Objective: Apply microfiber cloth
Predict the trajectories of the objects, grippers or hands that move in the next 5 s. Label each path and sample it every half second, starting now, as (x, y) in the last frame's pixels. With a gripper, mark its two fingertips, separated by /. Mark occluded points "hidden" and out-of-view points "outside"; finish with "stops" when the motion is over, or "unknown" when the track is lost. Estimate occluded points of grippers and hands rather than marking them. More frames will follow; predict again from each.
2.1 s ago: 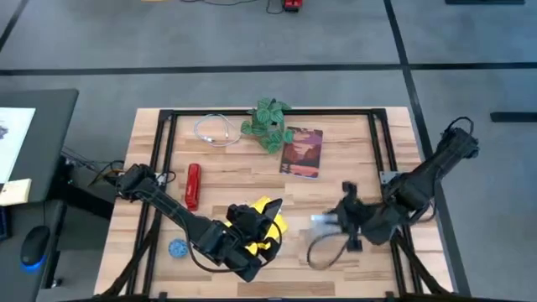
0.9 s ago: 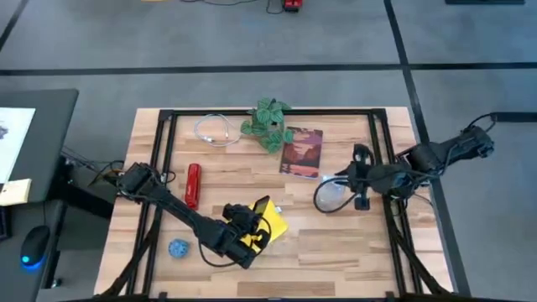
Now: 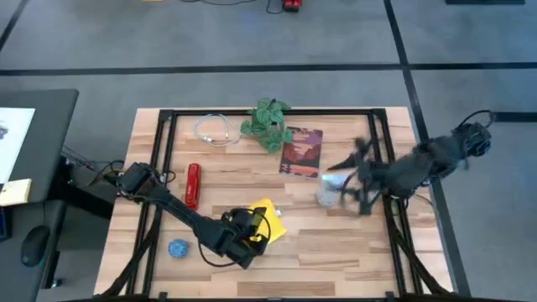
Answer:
black smartphone: (256, 221) (253, 227) (252, 230) (250, 233) (245, 235) (236, 237) (237, 236) (239, 237) (241, 241) stops
yellow microfiber cloth: (255, 226) (248, 236) (249, 237) (249, 238) (248, 240) (246, 242) (245, 242) (243, 246) (241, 255) (241, 257) (242, 262)
left gripper: (251, 221)/(259, 226) (248, 227)/(257, 232) (246, 231)/(254, 236) (244, 234)/(252, 239) (239, 237)/(246, 242) (229, 239)/(238, 245) (231, 237)/(239, 242) (233, 239)/(241, 244) (235, 243)/(243, 248) stops
right gripper: (327, 169)/(331, 190) (297, 233)/(300, 250) (298, 232)/(301, 249) (300, 231)/(303, 247) (290, 230)/(290, 244) (267, 228)/(261, 240) (259, 228)/(255, 239) (254, 235)/(252, 243) (251, 246)/(251, 250) (247, 243)/(247, 248) (250, 251)/(250, 255)

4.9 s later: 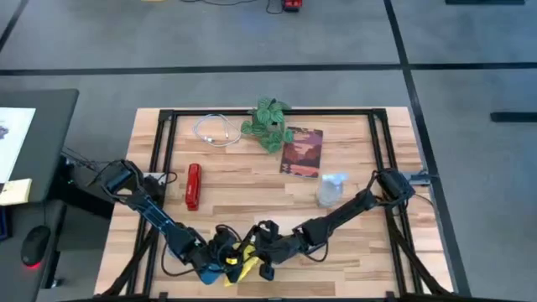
black smartphone: (245, 241) (246, 241) (245, 242) (243, 243) (245, 244) (251, 244) (257, 245) (263, 248) (268, 253) (273, 248) (277, 245)
yellow microfiber cloth: (242, 262) (246, 264) (246, 260) (245, 255) (248, 253) (254, 254) (260, 255) (266, 255) (268, 256) stops
left gripper: (239, 243)/(246, 248) (240, 243)/(247, 248) (239, 243)/(246, 249) (239, 243)/(245, 249) (240, 244)/(246, 250) (244, 246)/(249, 252) (248, 249)/(252, 255) (252, 252)/(255, 258) (256, 258)/(258, 263) (255, 258)/(257, 267) (256, 256)/(259, 270)
right gripper: (249, 251)/(249, 255) (253, 249)/(253, 254) (252, 247)/(252, 251) (250, 245)/(250, 249) (254, 245)/(253, 250) (267, 248)/(266, 258) (280, 251)/(279, 265) (285, 251)/(284, 268) (278, 244)/(278, 265) (279, 241)/(281, 253) (281, 239)/(283, 245)

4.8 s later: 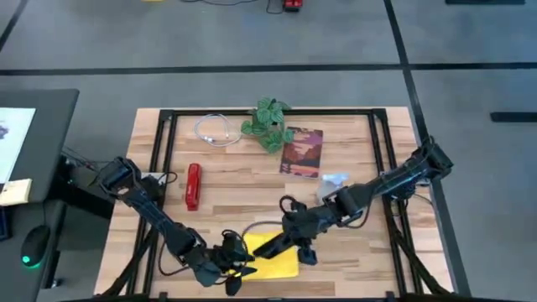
black smartphone: (275, 246) (280, 244) (285, 242) (287, 243) (288, 244) (287, 244) (285, 244) (284, 243) (283, 244) (280, 245) (274, 249)
left gripper: (254, 258)/(257, 270) (259, 254)/(263, 269) (264, 251)/(269, 267) (266, 251)/(271, 262) (261, 255)/(264, 261) (261, 251)/(263, 259) (268, 243)/(269, 255) (275, 236)/(275, 251) (276, 237)/(277, 251) (273, 241)/(275, 251) (268, 247)/(270, 254)

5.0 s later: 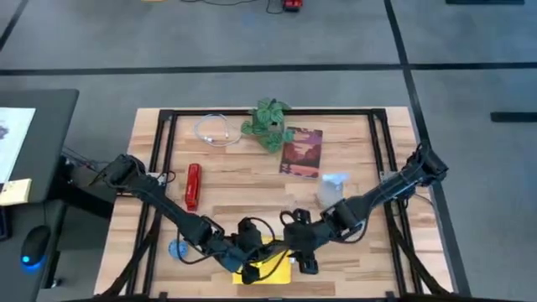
black smartphone: (274, 249) (271, 251) (271, 249) (266, 250) (260, 251) (255, 250) (251, 249) (247, 248) (249, 241) (253, 237) (255, 237)
left gripper: (268, 247)/(270, 254) (267, 249)/(268, 256) (268, 246)/(270, 253) (267, 246)/(269, 253) (260, 246)/(262, 253) (255, 246)/(257, 253) (250, 246)/(252, 252) (245, 245)/(248, 252) (247, 240)/(250, 246) (250, 237)/(254, 243) (253, 237)/(256, 242)
right gripper: (279, 243)/(281, 250) (276, 245)/(279, 252) (276, 241)/(279, 250) (270, 241)/(275, 253) (275, 242)/(279, 256) (274, 247)/(277, 259) (272, 254)/(273, 264) (270, 261)/(268, 268) (261, 251)/(261, 257) stops

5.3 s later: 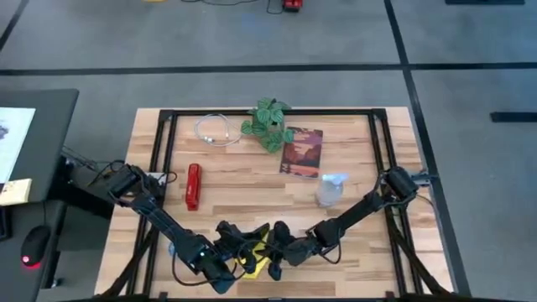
black smartphone: (255, 237) (257, 238) (259, 240) (259, 242) (258, 244) (257, 247) (262, 250) (267, 250) (264, 251) (258, 245) (252, 234)
yellow microfiber cloth: (255, 256) (256, 256) (258, 256) (260, 258) (262, 259) (264, 261) (268, 264) (275, 266) (287, 265) (289, 254) (284, 245)
left gripper: (253, 237)/(256, 242) (254, 238)/(257, 243) (256, 239)/(258, 245) (256, 240)/(258, 246) (255, 242)/(257, 248) (255, 243)/(257, 250) (261, 246)/(262, 253) (264, 246)/(266, 253) (259, 246)/(262, 253) (252, 240)/(255, 247) (247, 232)/(250, 238)
right gripper: (256, 250)/(256, 254) (257, 253)/(257, 257) (259, 254)/(259, 258) (263, 252)/(263, 257) (268, 250)/(268, 256) (274, 249)/(274, 254) (279, 253)/(279, 259) (283, 260)/(283, 266) (299, 267)/(299, 273) (314, 266)/(314, 272) (289, 248)/(289, 261)

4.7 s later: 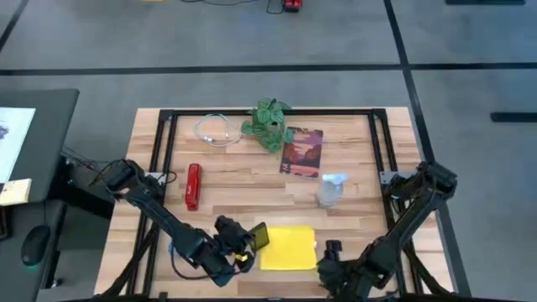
black smartphone: (255, 239) (250, 231) (245, 235) (244, 236) (251, 234) (254, 233) (257, 242) (256, 249) (252, 241) (255, 230) (256, 229)
yellow microfiber cloth: (287, 247) (282, 243) (282, 244) (274, 245) (269, 246) (270, 242) (270, 232) (269, 232) (279, 234) (275, 243) (272, 247)
left gripper: (250, 236)/(253, 242) (244, 229)/(248, 236) (239, 233)/(244, 239) (239, 235)/(244, 241) (247, 235)/(250, 241) (249, 234)/(252, 240) (250, 238)/(252, 245) (250, 243)/(251, 250) (247, 236)/(250, 243) (250, 230)/(253, 237) (251, 229)/(254, 236)
right gripper: (318, 263)/(318, 270) (270, 237)/(270, 254) (270, 242)/(269, 251) (264, 242)/(264, 246) (265, 245)/(265, 249) (265, 242)/(265, 246) (262, 231)/(262, 236) (263, 226)/(263, 231) (278, 234)/(277, 238) (268, 237)/(268, 241) (266, 239)/(266, 243)

